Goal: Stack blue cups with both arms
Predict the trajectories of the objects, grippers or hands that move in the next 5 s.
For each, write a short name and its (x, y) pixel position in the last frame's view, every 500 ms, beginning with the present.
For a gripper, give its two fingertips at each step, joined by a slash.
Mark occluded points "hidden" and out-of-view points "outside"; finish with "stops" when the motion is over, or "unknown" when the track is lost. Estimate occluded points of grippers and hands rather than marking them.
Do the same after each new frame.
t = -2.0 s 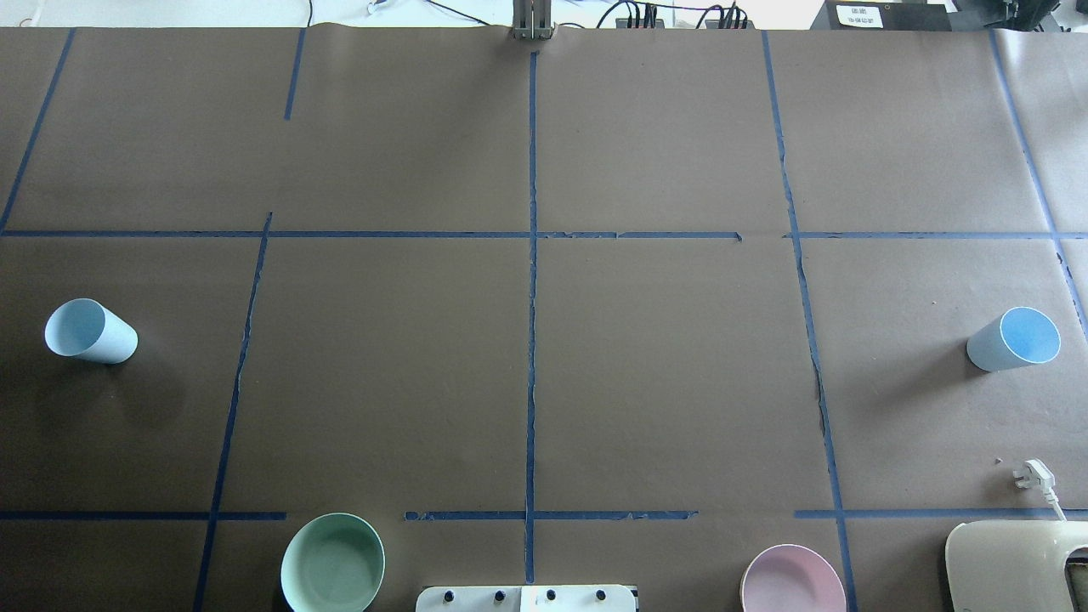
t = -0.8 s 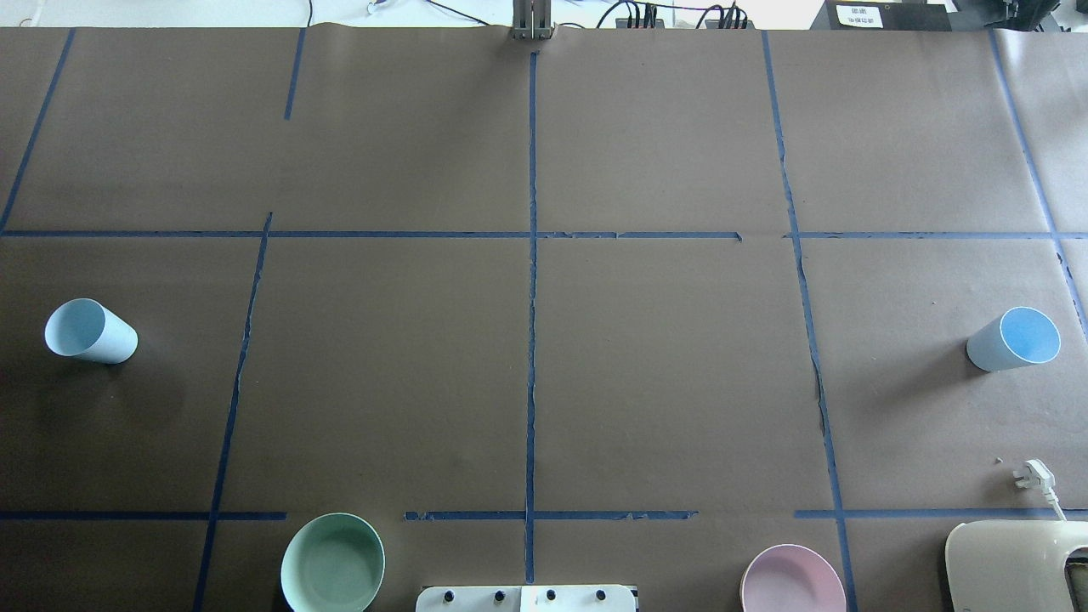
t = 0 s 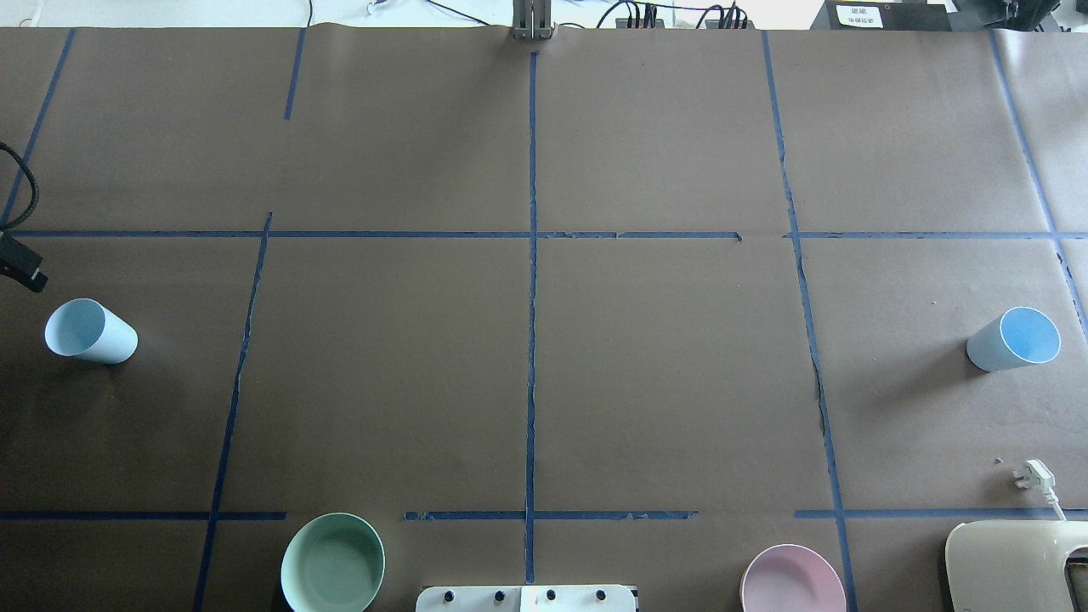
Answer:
pale blue cup: (90, 332) (90, 332) (90, 332) (120, 314) (247, 312) (425, 321) (533, 329) (528, 334) stops
robot's left gripper: outside/(37, 283) (5, 306)/(70, 315) (27, 322)/(84, 331) (78, 330)/(87, 331) (259, 279)/(261, 279) (467, 308)/(469, 308) (511, 340)/(513, 340) (504, 343)/(506, 343) (485, 340)/(521, 336) (441, 311)/(511, 300) (428, 309)/(497, 297)
robot's right gripper: outside outside outside outside outside outside outside outside outside (1072, 282)/outside (1045, 331)/outside

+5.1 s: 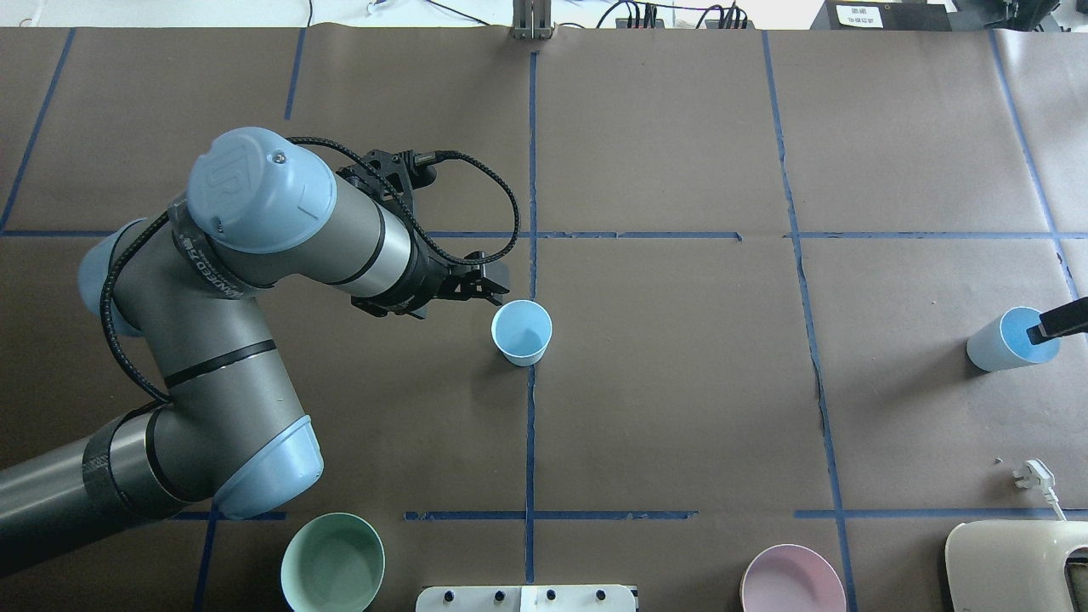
blue cup: (1015, 338) (1015, 338) (1014, 338) (975, 309) (871, 242) (644, 270) (542, 309) (514, 305) (515, 304) (519, 317) (522, 330)
robot's left gripper: (427, 309)/(497, 297) (426, 310)/(495, 297) (426, 309)/(496, 297) (423, 307)/(493, 294) (398, 276)/(467, 261) (280, 226)/(348, 222) (231, 214)/(297, 213) stops
robot's right gripper: (1043, 334)/outside (1031, 349)/(1086, 345) (1025, 344)/(1049, 342) (1004, 317)/(1006, 317) (891, 241)/(893, 241) (676, 274)/(679, 275) (567, 326)/(570, 326) (542, 314)/(544, 315) (541, 314)/(544, 315) (549, 319)/(551, 319) (536, 319)/(566, 326)

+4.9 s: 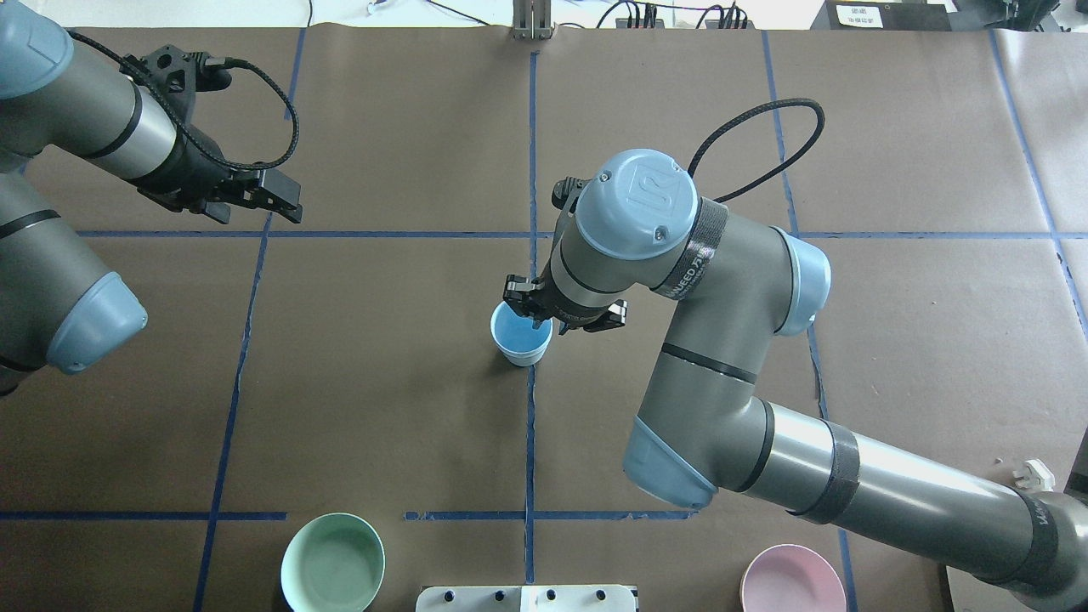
robot's left gripper: (232, 216)/(298, 216) (207, 213)/(272, 218) (49, 163)/(112, 185) outside outside outside outside outside outside outside outside
robot's right gripper: (541, 321)/(561, 325) (575, 285)/(642, 303) (805, 229)/(873, 234) (1020, 207)/(1086, 202) outside outside outside outside outside outside outside

